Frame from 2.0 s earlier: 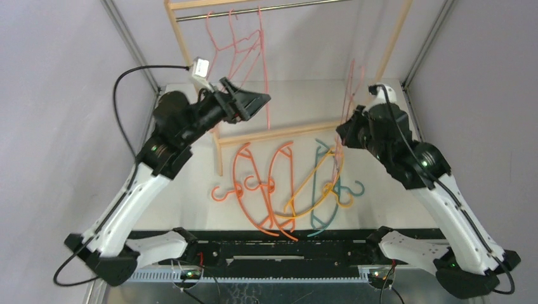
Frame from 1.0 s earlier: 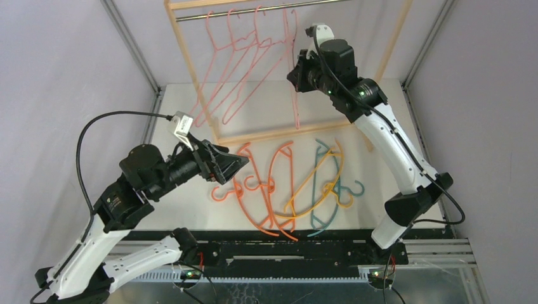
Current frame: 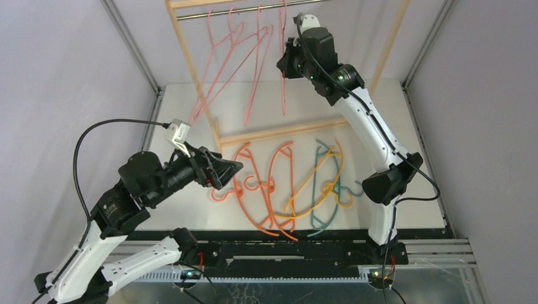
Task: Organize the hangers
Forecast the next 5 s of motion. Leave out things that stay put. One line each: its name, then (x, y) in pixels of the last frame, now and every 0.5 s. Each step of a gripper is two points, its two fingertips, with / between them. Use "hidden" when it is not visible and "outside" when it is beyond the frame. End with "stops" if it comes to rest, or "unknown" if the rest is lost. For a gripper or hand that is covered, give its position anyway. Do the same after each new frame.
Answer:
pink wire hanger: (282, 52) (273, 60) (233, 75) (246, 71) (257, 67) stops
pink wire hanger: (231, 65) (242, 65) (222, 75) (231, 73) (228, 72) (220, 72) (222, 72) (231, 71) (229, 70) (236, 69) (234, 70)
pink wire hanger: (256, 62) (265, 61) (228, 74) (237, 72) (238, 69) (227, 71) (230, 71) (239, 70) stops
yellow plastic hanger: (319, 187) (319, 187) (319, 187) (319, 187) (319, 187) (319, 187) (319, 187) (319, 187) (319, 187) (317, 184) (315, 177)
robot's left gripper: (224, 155)/(243, 162) (225, 154)/(245, 162) (221, 155)/(241, 162) (220, 154)/(240, 161) (227, 164)/(248, 171) (235, 168)/(256, 174) (242, 171)/(263, 177) (246, 173)/(267, 178) stops
robot's right gripper: (281, 63)/(281, 63) (269, 68)/(269, 68) (230, 83)/(230, 83) (238, 93)/(249, 89) (268, 93)/(289, 86) (296, 124)/(316, 116) (316, 169)/(330, 171) (316, 201)/(329, 207) (306, 205)/(316, 210) (306, 207)/(306, 207) (321, 201)/(321, 201)

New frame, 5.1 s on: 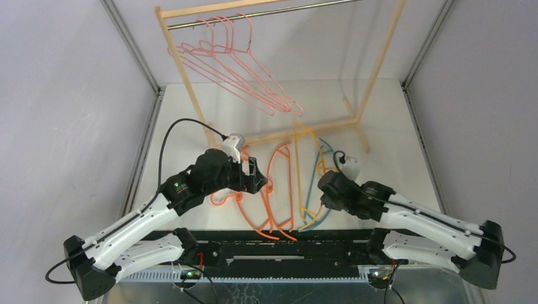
yellow plastic hanger: (314, 175) (343, 124) (318, 71) (319, 50) (318, 39) (308, 38) (310, 40) (323, 52) (314, 47) (317, 55) (315, 50)
robot's right gripper: (324, 198)/(324, 198) (358, 153)/(358, 153) (342, 98)/(342, 98) (336, 68)/(336, 68) (336, 58)/(336, 58) (324, 58)/(324, 58) (315, 62)/(332, 59) (326, 82)/(359, 75) (337, 164)/(360, 166) (329, 204)/(345, 210) (322, 205)/(329, 208)

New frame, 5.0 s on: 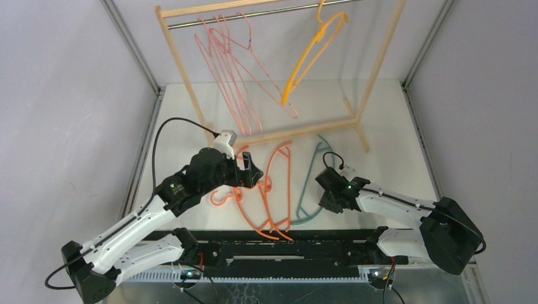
yellow plastic hanger: (315, 50) (309, 46) (319, 49) (320, 51) (319, 52) (327, 51) stops
teal plastic hanger: (320, 184) (321, 184) (340, 158) (350, 125) (351, 136) (351, 154) (351, 154) (351, 154) (352, 152) (348, 147) (335, 140)
robot's right gripper: (322, 205)/(327, 207) (330, 203)/(330, 203) (354, 172)/(354, 172) (374, 136)/(374, 136) (368, 83)/(368, 83) (360, 144)/(370, 146) (351, 172)/(367, 180) (357, 170)/(371, 176) (361, 173)/(363, 174) (362, 171)/(362, 171) (348, 168)/(348, 168)

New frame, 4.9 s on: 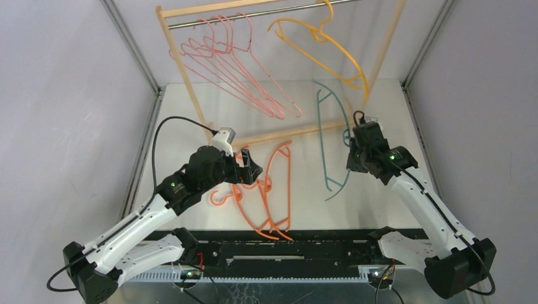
teal plastic hanger: (338, 139) (315, 153) (341, 126) (334, 115) (328, 121) (323, 128) (321, 140) (319, 145) (316, 144) (315, 143) (319, 132)
robot's left gripper: (240, 165)/(261, 168) (240, 162)/(261, 166) (239, 161)/(260, 165) (240, 160)/(261, 164) (239, 159)/(260, 163) (239, 159)/(260, 163) (245, 155)/(264, 159) (288, 157)/(303, 167) (302, 155)/(315, 163) (314, 157)/(314, 157) (319, 146)/(319, 146)
robot's right gripper: (351, 164)/(351, 164) (338, 169)/(338, 169) (363, 144)/(363, 144) (361, 134)/(361, 134) (359, 139)/(359, 139) (345, 145)/(345, 145) (348, 168)/(348, 168) (342, 170)/(342, 170) (334, 174)/(334, 174) (329, 175)/(343, 172) (332, 192)/(350, 186)

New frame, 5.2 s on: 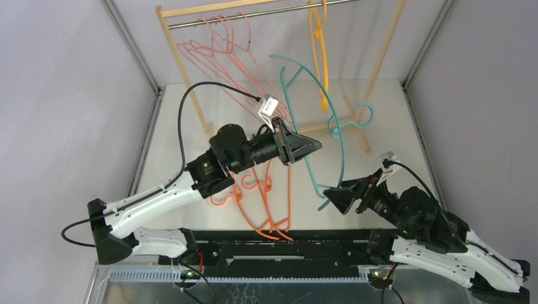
yellow plastic hanger: (319, 51) (321, 55) (319, 52) (320, 54) (318, 53) (316, 54) (314, 52) (318, 50) (314, 53) (296, 56) (286, 56)
teal plastic hanger: (321, 127) (316, 124) (313, 130) (348, 124) (372, 109) (350, 88) (341, 58) (340, 37) (333, 40) (311, 44) (319, 47)
robot's left gripper: (321, 144)/(321, 144) (320, 137)/(320, 137) (315, 144)/(315, 144) (301, 149)/(309, 154) (293, 154)/(302, 159) (291, 155)/(300, 161) (281, 150)/(290, 156) (272, 149)/(282, 154) (266, 148)/(275, 152) (265, 148)/(274, 152) (263, 152)/(272, 155)
robot's right gripper: (324, 191)/(340, 183) (324, 180)/(335, 171) (317, 175)/(319, 172) (352, 165)/(353, 165) (377, 156)/(379, 156) (372, 121)/(373, 121) (350, 90)/(351, 90) (349, 66)/(351, 66) (340, 62)/(341, 61) (315, 67)/(316, 67) (328, 70)/(343, 68)

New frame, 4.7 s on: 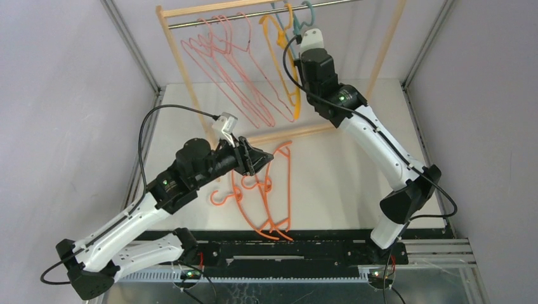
teal plastic hanger: (297, 46) (334, 48) (338, 50) (335, 49) (334, 49) (335, 51) (333, 52) (332, 50) (329, 50) stops
orange plastic hanger: (274, 189) (274, 189) (274, 189) (274, 189) (274, 189) (274, 189) (274, 189) (274, 188) (273, 180) (308, 171) (346, 144)
robot's left gripper: (264, 151)/(273, 155) (265, 151)/(274, 155) (270, 152)/(280, 155) (264, 154)/(282, 159) (247, 169)/(267, 169) (234, 176)/(255, 174) (230, 178)/(251, 175) (226, 179)/(247, 175) (228, 178)/(249, 174) (231, 176)/(251, 172) (233, 175)/(254, 172)
robot's right gripper: (315, 67)/(316, 67) (323, 79)/(350, 74) (335, 80)/(369, 74) (340, 142)/(371, 135) (290, 205)/(312, 194) (278, 210)/(289, 204) (267, 218)/(276, 212) (263, 215)/(268, 212) (273, 211)/(273, 211) (302, 193)/(302, 193) (345, 168)/(345, 168)

